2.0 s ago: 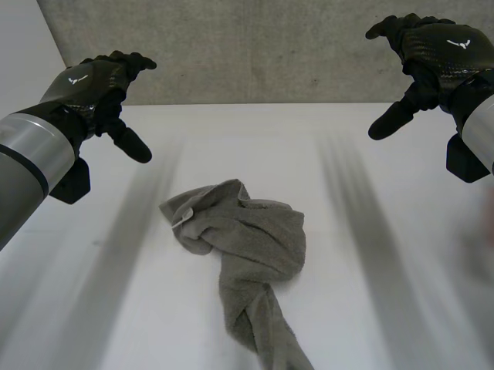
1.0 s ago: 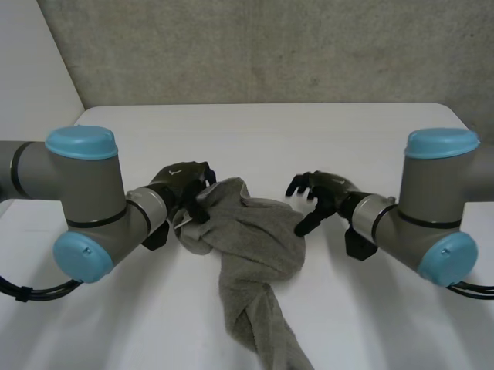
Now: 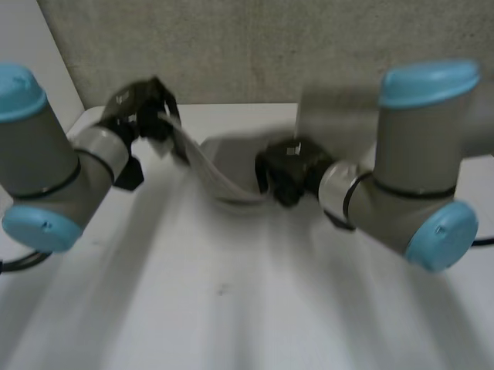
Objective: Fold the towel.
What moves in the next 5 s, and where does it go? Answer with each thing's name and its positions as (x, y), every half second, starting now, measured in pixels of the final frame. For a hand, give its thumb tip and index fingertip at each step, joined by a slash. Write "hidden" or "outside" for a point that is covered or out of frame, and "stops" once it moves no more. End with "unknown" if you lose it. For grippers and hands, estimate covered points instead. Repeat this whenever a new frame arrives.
grey towel: (297, 153) (262, 197) (255, 203) (255, 203) (248, 202) (241, 201) (238, 203) (242, 189) (269, 173) (270, 179) (272, 184)
left robot hand: (168, 133)/(178, 120) (134, 173)/(142, 161) (118, 196)/(130, 185) (116, 200)/(127, 188) (106, 189)/(119, 177) (96, 177)/(111, 165) (97, 187)/(112, 173) (97, 184)/(111, 171) (83, 145)/(96, 129) (100, 155)/(111, 141) (117, 164)/(127, 152)
right robot hand: (284, 202)/(263, 190) (278, 230)/(246, 161) (297, 182)/(258, 144) (304, 173)/(284, 150) (315, 172)/(287, 141) (325, 172)/(290, 132) (304, 187)/(275, 154) (318, 137)/(296, 114) (403, 95)/(385, 79) (396, 140)/(378, 123) (390, 184)/(371, 166)

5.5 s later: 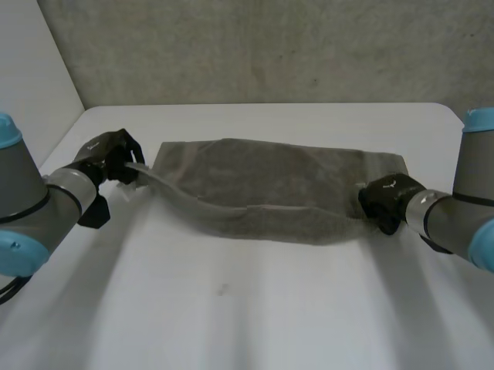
grey towel: (274, 189) (273, 191) (272, 193) (272, 193) (272, 193) (272, 193) (272, 193) (257, 163) (251, 208) (239, 8) (256, 172)
left robot hand: (134, 174)/(142, 163) (131, 180)/(140, 169) (129, 185)/(138, 175) (127, 187)/(137, 176) (127, 187)/(137, 177) (127, 187)/(137, 177) (127, 189)/(137, 179) (94, 130)/(104, 115) (91, 118)/(100, 100) outside (121, 186)/(127, 174)
right robot hand: (384, 229)/(364, 210) (385, 228)/(348, 194) (386, 227)/(336, 186) (384, 225)/(344, 201) (378, 204)/(356, 187) (399, 230)/(348, 190) (378, 224)/(352, 205) (432, 111)/(414, 88) (444, 126)/(422, 106) outside (394, 195)/(381, 178)

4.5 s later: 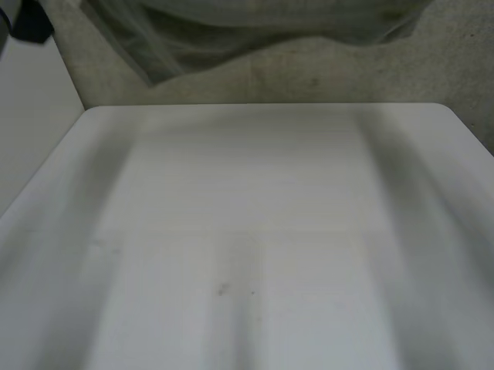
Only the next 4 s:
grey towel: (239, 8) (256, 172) (271, 213) (285, 222) (287, 223) (287, 223) (286, 221) (280, 212) (275, 202)
left robot hand: outside (121, 186)/(127, 174) (98, 224)/(108, 211) (120, 186)/(129, 173) (129, 184)/(137, 171) (131, 190)/(140, 176) (132, 190)/(140, 176) (133, 175)/(141, 160) (134, 152)/(143, 137)
right robot hand: outside (394, 195)/(381, 178) (464, 236)/(442, 217) (442, 206)/(429, 192) (410, 255)/(394, 223) (386, 314)/(365, 264) (390, 304)/(371, 261) (405, 240)/(389, 218) (408, 199)/(390, 175)

